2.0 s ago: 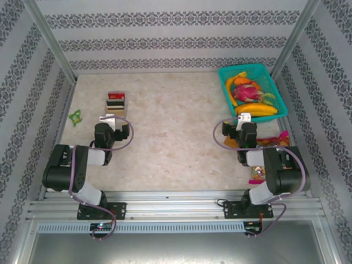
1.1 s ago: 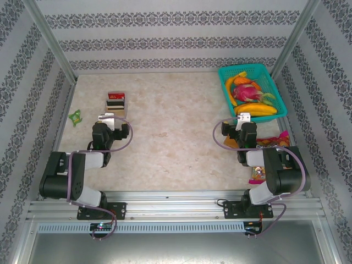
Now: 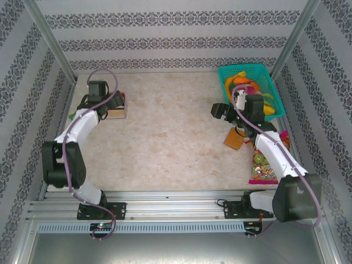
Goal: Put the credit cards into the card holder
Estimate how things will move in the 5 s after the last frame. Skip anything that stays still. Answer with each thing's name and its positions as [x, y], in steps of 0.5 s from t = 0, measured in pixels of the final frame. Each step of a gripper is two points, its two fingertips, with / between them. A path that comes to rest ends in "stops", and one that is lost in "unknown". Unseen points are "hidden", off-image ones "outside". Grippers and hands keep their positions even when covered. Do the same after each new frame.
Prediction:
clear plastic box of cards: [117, 107] [117, 107] [119, 108] [131, 114] [142, 120] [147, 123] [153, 125] stops
orange leather card holder: [235, 139] [235, 139] [235, 139] [235, 139] [235, 139] hidden hidden hidden hidden [184, 156] [184, 156]
red credit card: [116, 97] [117, 97] [120, 98] [133, 105] [145, 111] [151, 114] [157, 117] stops
robot's left gripper: [99, 104]/[117, 98] [97, 93]/[111, 84] [110, 105]/[121, 94] [125, 107]/[135, 97] [135, 116]/[144, 105] [143, 119]/[152, 107] [149, 119]/[158, 108] [144, 118]/[154, 107] [135, 119]/[148, 110] [149, 139]/[160, 134] [169, 158]/[179, 155]
robot's right gripper: [213, 108]/[228, 111] [202, 116]/[218, 119] [211, 124]/[228, 128] [218, 132]/[236, 136] [216, 129]/[229, 133] [217, 132]/[234, 135] [218, 133]/[231, 140] [216, 137]/[228, 143] [183, 149]/[196, 152] [190, 136]/[199, 139] [189, 156]/[194, 157]

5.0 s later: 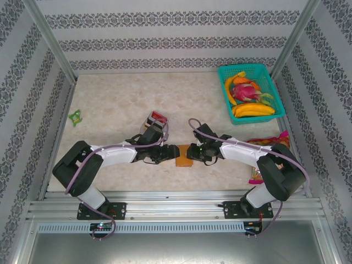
orange leather card holder: [184, 156] [184, 156] [184, 155] [185, 151] [184, 151] [182, 152] [183, 152] [183, 152] [179, 151] stops
robot's left gripper: [169, 158]/[179, 155] [174, 158]/[181, 156] [177, 157]/[178, 156] [180, 153]/[181, 153] [179, 152]/[179, 152] [176, 153]/[177, 153] [177, 154]/[177, 154] [176, 154]/[178, 153] [169, 149]/[179, 146] [167, 150]/[178, 148] [165, 152]/[169, 151]
robot's right gripper: [189, 156]/[194, 157] [189, 159]/[193, 160] [189, 158]/[196, 159] [184, 153]/[195, 154] [186, 149]/[194, 150] [198, 147]/[205, 148] [186, 146]/[195, 148] [195, 151]/[195, 151] [187, 143]/[187, 143] [183, 143]/[183, 143] [191, 144]/[191, 145]

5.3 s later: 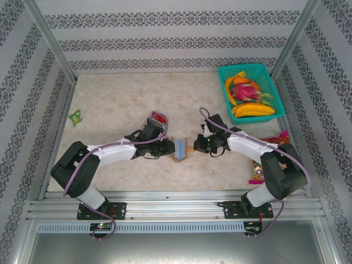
clear plastic box of cards: [155, 127] [155, 127] [155, 127] [155, 127] [155, 127] [155, 127] [155, 127] [157, 126] [170, 127] [178, 127] [179, 126]
orange leather card holder: [179, 150] [178, 155] [177, 156] [177, 157] [175, 158] [174, 158] [174, 158] [175, 158] stops
red credit card: [159, 118] [159, 118] [159, 118] [159, 118] [159, 118] [159, 118] [159, 118] [161, 117] [175, 119] [185, 120] [186, 119]
robot's left gripper: [171, 150]/[174, 150] [167, 155]/[168, 155] [165, 157]/[166, 157] [165, 157]/[166, 157] [142, 154]/[153, 151] [121, 159]/[132, 152] [132, 142]/[144, 131] [141, 133]/[151, 122] [153, 129]/[161, 120] [168, 129]/[176, 123] [163, 130]/[170, 125]
robot's right gripper: [195, 148]/[195, 149] [202, 152]/[202, 152] [193, 141]/[199, 142] [175, 152]/[182, 153] [171, 158]/[183, 156] [167, 160]/[182, 156] [166, 130]/[184, 129] [162, 112]/[176, 114] [164, 117]/[174, 122] [186, 117]/[199, 123] [189, 119]/[206, 116]

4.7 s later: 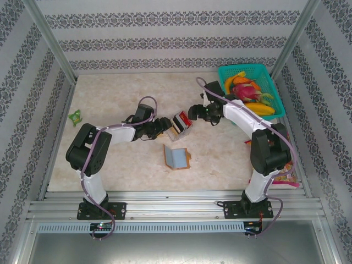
robot's right gripper: [191, 117]/[206, 119] [189, 119]/[205, 116] [183, 119]/[197, 114] [186, 119]/[197, 113] [187, 118]/[196, 113] [187, 118]/[195, 113] [187, 117]/[194, 113] [188, 116]/[193, 113] [189, 116]/[190, 115] [186, 116]/[189, 114] [183, 115]/[192, 114]

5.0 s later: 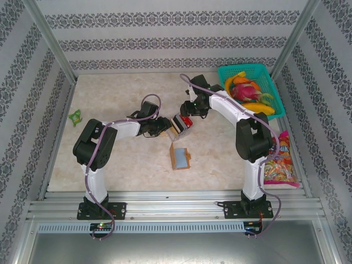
clear plastic box of cards: [179, 126] [179, 126] [179, 126] [179, 126] [179, 126] [179, 126] [179, 126] [179, 126] [177, 126] [174, 123] [172, 120]
red credit card: [186, 120] [186, 120] [186, 120] [188, 120] [200, 125] [202, 126] [202, 127] [201, 131] [200, 134] stops
robot's left gripper: [165, 130]/[170, 127] [165, 130]/[170, 127] [165, 130]/[170, 127] [165, 130]/[170, 127] [166, 131]/[171, 127] [166, 131]/[171, 128] [166, 130]/[171, 127] [166, 125]/[172, 122] [161, 125]/[168, 121] [159, 128]/[166, 124] [158, 127]/[165, 124]
robot's right gripper: [183, 115]/[193, 114] [177, 118]/[185, 119] [179, 119]/[184, 120] [180, 120]/[188, 119] [183, 115]/[192, 115] [194, 112]/[205, 112] [198, 120]/[209, 119] [200, 131]/[207, 130] [197, 136]/[208, 135] [186, 127]/[199, 126] [194, 131]/[208, 131]

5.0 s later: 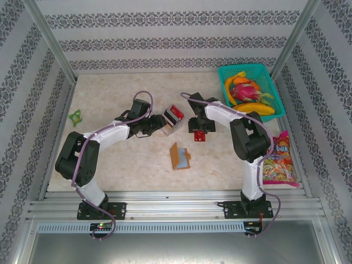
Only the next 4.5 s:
red credit card: [200, 134] [198, 134] [193, 135] [189, 136] [189, 136] [189, 136] [190, 136] [186, 138] [179, 139] [177, 140]
robot's left gripper: [158, 127]/[165, 124] [158, 128]/[165, 124] [158, 128]/[165, 124] [158, 125]/[165, 121] [156, 123]/[163, 118] [155, 122]/[162, 118] [154, 123]/[162, 119] [154, 123]/[162, 119] [154, 124]/[162, 119] [150, 128]/[158, 123]
robot's right gripper: [194, 131]/[208, 131] [192, 133]/[204, 132] [194, 132]/[204, 132] [194, 133]/[204, 133] [183, 133]/[196, 132] [184, 137]/[197, 136] [185, 137]/[196, 136] [185, 137]/[196, 136] [185, 136]/[197, 135] [171, 139]/[178, 139]

